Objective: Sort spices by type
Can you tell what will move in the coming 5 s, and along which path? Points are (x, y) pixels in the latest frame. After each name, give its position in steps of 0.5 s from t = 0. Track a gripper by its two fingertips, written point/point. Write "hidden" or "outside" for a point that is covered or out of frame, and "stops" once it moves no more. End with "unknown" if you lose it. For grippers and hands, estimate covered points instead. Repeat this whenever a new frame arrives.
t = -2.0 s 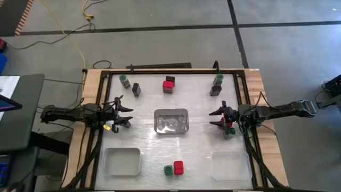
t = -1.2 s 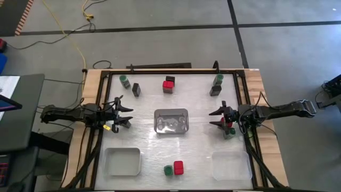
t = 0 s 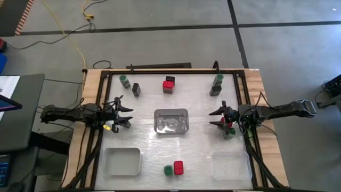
robot's left gripper: (134, 112)/(133, 118) (134, 112)/(133, 118) (134, 111)/(133, 116) (127, 100)/(127, 105) (126, 97)/(128, 102) (132, 106)/(132, 113) (132, 113)/(132, 122) (128, 114)/(126, 124) (127, 115)/(123, 124) (125, 116)/(121, 125) (125, 118)/(122, 125)

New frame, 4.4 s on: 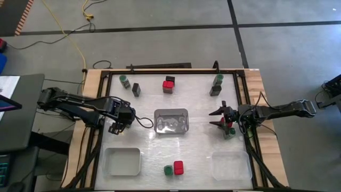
black spice tin: (124, 122) (124, 122) (124, 122) (124, 122) (125, 122) (125, 121) (125, 123) (124, 137) (120, 148) (116, 153) (116, 155)
robot's left gripper: (126, 116)/(122, 125) (125, 118)/(122, 126) (125, 119)/(123, 124) (124, 120)/(123, 124) (126, 119)/(124, 124) (123, 117)/(123, 121) (121, 118)/(122, 123) (120, 132)/(120, 137) (114, 146)/(114, 151) (112, 149)/(111, 154) (114, 152)/(113, 157)

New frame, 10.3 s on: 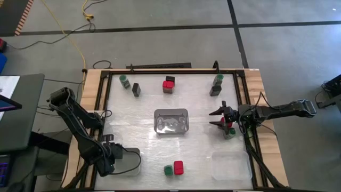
robot's left gripper: (114, 152)/(114, 158) (114, 152)/(114, 158) (114, 151)/(114, 159) (113, 151)/(112, 159) (121, 138)/(121, 147) (132, 128)/(133, 136) (139, 110)/(142, 117) (139, 106)/(143, 112) (138, 104)/(143, 109) stops
robot's right gripper: (209, 122)/(209, 114) (209, 122)/(209, 114) (209, 122)/(209, 114) (209, 122)/(209, 114) (209, 122)/(209, 114) (209, 122)/(209, 114) (209, 122)/(209, 113) (209, 122)/(209, 113) (209, 118)/(209, 109) (209, 104)/(212, 95) (207, 99)/(210, 90)

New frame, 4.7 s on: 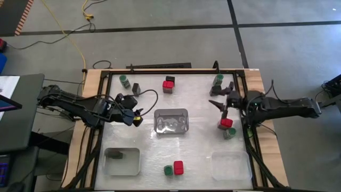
robot's right gripper: (208, 100)/(210, 91) (206, 100)/(210, 92) (198, 102)/(203, 95) (200, 103)/(206, 96) (216, 115)/(220, 107) (220, 122)/(223, 114) (223, 126)/(226, 118) (224, 127)/(228, 119) (224, 127)/(227, 119) (223, 126)/(227, 119) (216, 126)/(219, 118)

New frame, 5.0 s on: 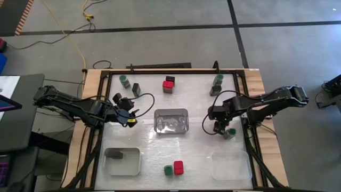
red-lidded spice tin: (222, 123) (221, 122) (221, 122) (221, 123) (221, 124) (219, 123) (215, 121) (212, 118) (218, 128) (228, 141) (235, 151)
robot's right gripper: (216, 126)/(219, 118) (214, 121)/(218, 113) (209, 121)/(214, 110) (218, 128)/(217, 116) (223, 129)/(222, 119) (222, 128)/(221, 120) (213, 122)/(214, 113) (213, 120)/(214, 111) (219, 125)/(221, 116) (226, 140)/(228, 130) (244, 157)/(244, 146)

